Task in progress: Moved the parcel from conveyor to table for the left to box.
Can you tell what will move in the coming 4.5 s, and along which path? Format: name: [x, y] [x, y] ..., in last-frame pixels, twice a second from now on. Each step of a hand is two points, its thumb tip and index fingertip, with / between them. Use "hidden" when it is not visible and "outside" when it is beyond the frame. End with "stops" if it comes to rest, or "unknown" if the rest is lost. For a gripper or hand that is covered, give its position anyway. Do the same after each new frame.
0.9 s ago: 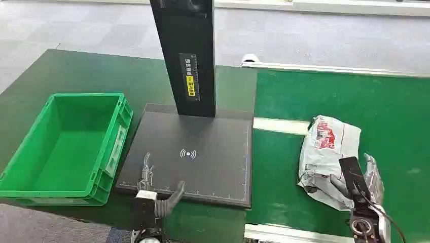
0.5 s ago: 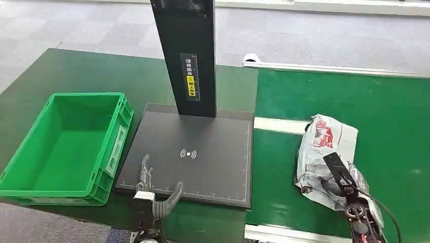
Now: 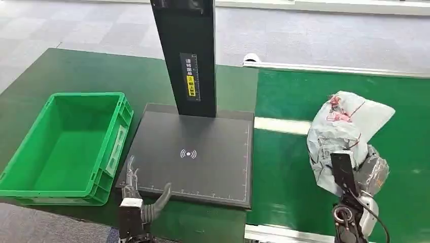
white plastic parcel with red print: [345, 140] [265, 137] [244, 147] [224, 158] [203, 168] [206, 168] [182, 147] [110, 116] [101, 126] [94, 134]
left robot hand: [169, 185]/[132, 157] [146, 157]/[101, 128] [161, 164]/[124, 130] [177, 170]/[148, 133] [192, 177]/[171, 136] [202, 176]/[196, 160] [173, 161]/[160, 144] [106, 133]/[86, 126] [96, 136]/[76, 126] [87, 138]/[68, 127]
right robot hand: [341, 156]/[366, 146] [277, 146]/[294, 137] [280, 144]/[317, 126] [282, 142]/[339, 115] [285, 140]/[361, 105] [325, 144]/[423, 128] [331, 145]/[425, 131] [331, 156]/[422, 146] [326, 157]/[409, 143] [322, 157]/[398, 141]

